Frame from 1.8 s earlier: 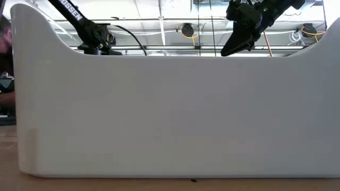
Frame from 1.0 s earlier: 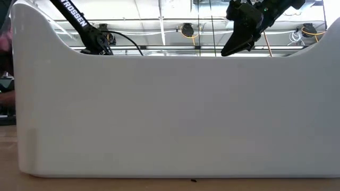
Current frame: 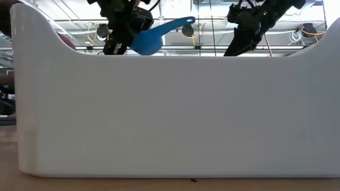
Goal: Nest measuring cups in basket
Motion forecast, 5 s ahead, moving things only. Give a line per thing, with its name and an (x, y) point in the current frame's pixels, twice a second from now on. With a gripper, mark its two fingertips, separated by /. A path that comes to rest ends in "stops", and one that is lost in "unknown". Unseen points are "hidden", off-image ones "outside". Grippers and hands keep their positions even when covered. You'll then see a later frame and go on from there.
blue measuring cup: (156, 37) (174, 52) (175, 66) hidden hidden hidden hidden hidden hidden hidden hidden
robot's left gripper: (144, 53)/(144, 52) (160, 68)/(160, 67) (159, 88)/(160, 87) (158, 97)/(160, 96) (154, 97)/(159, 92) (146, 68)/(151, 59) outside (117, 7)/outside (117, 12)/(116, 2) (117, 12)/(116, 2) (117, 20)/(117, 10)
robot's right gripper: (225, 56)/(226, 57) (227, 56)/(228, 57) (227, 55)/(228, 57) (227, 55)/(228, 57) (227, 55)/(228, 57) (226, 60)/(228, 61) (232, 90)/(235, 91) (243, 107)/(246, 107) (243, 116)/(246, 117) (243, 117)/(243, 117) (210, 83)/(210, 83)

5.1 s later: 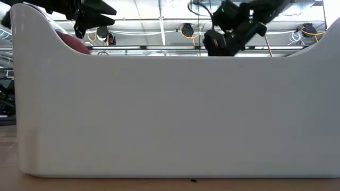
robot's left gripper: (117, 21)/(117, 12) (116, 23)/(117, 14) (116, 25)/(116, 16) (116, 25)/(116, 16) (115, 25)/(116, 17) (115, 26)/(115, 17) (114, 27)/(114, 17) (114, 28)/(113, 18) (113, 30)/(113, 20) stops
robot's right gripper: (202, 75)/(202, 75) (174, 54)/(174, 54) (167, 68)/(167, 68) (164, 77)/(164, 78) (162, 75)/(163, 78) (188, 35)/(183, 45) (189, 61)/(185, 77) (185, 91)/(183, 101) (187, 99)/(185, 105) (185, 111)/(186, 113) (186, 111)/(186, 113)

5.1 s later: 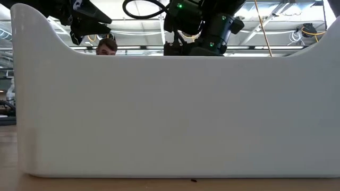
robot's right gripper: (186, 111)/(186, 113) (186, 111)/(186, 112) (189, 112)/(188, 113) (193, 113)/(191, 114) (200, 122)/(198, 123) (197, 122)/(195, 124) (191, 120)/(190, 122) (189, 119)/(188, 121) (189, 119)/(188, 121) (187, 107)/(186, 109) (186, 61)/(185, 67)

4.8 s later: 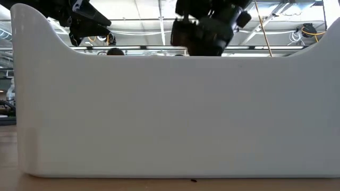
blue measuring cup: hidden hidden hidden hidden (178, 60) (190, 63) (199, 66) stops
yellow measuring cup: hidden hidden hidden (186, 41) (181, 50) (194, 56) (205, 59) stops
purple measuring cup with nested colorful cups: hidden (167, 32) (170, 19) (170, 55) (171, 78) (183, 87) (191, 90) stops
white plastic basket: (182, 109) (182, 109) (182, 109) (186, 96) (193, 106) (202, 110) (208, 111) stops
robot's left gripper: (112, 33)/(111, 24) (112, 33)/(112, 24) (112, 33)/(112, 24) (112, 33)/(112, 23) (112, 33)/(112, 24) (112, 33)/(112, 23) (112, 33)/(112, 23) (104, 17)/(103, 8) outside (88, 19)/(88, 19) (88, 41)/(88, 41)
robot's right gripper: (185, 87)/(184, 90) (201, 40)/(198, 50) (211, 20)/(207, 37) (214, 66)/(210, 79) (218, 68)/(211, 85) (258, 57)/(244, 81) (235, 15)/(224, 40) outside outside (272, 10)/(272, 10) (267, 35)/(267, 35)

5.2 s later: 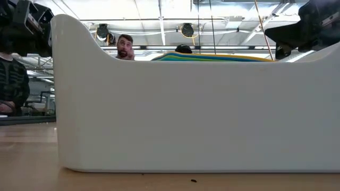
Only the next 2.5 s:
robot's left gripper: (88, 43)/(88, 43) (88, 50)/(87, 49) stops

